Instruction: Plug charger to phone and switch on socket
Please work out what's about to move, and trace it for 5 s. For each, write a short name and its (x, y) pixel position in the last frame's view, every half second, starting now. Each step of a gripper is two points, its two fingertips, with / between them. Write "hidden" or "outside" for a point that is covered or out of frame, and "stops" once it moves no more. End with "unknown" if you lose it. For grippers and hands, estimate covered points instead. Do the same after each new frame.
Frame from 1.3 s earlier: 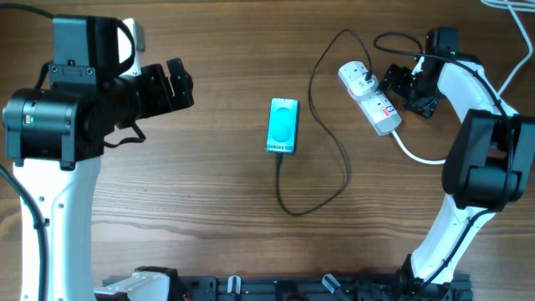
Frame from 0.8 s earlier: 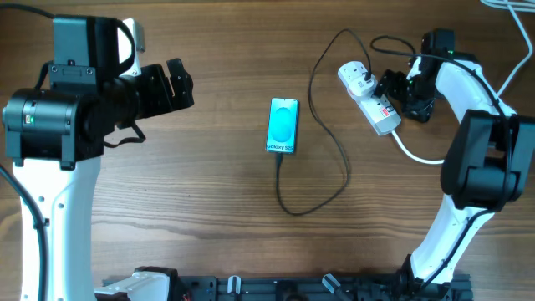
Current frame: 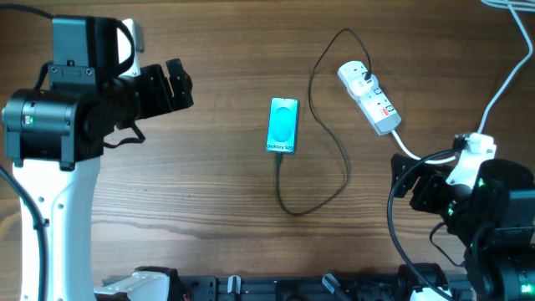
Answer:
robot's left gripper: (139, 94)/(190, 82) (139, 94)/(190, 82) (139, 95)/(190, 82) (139, 94)/(190, 82) (139, 94)/(190, 82) (139, 95)/(190, 83) (146, 123)/(192, 117) (136, 156)/(179, 151) (138, 156)/(183, 156) (131, 161)/(177, 158) (129, 162)/(175, 158)
robot's right gripper: (395, 157)/(440, 167) (392, 164)/(437, 174) (389, 158)/(436, 155) (374, 157)/(420, 149) stops

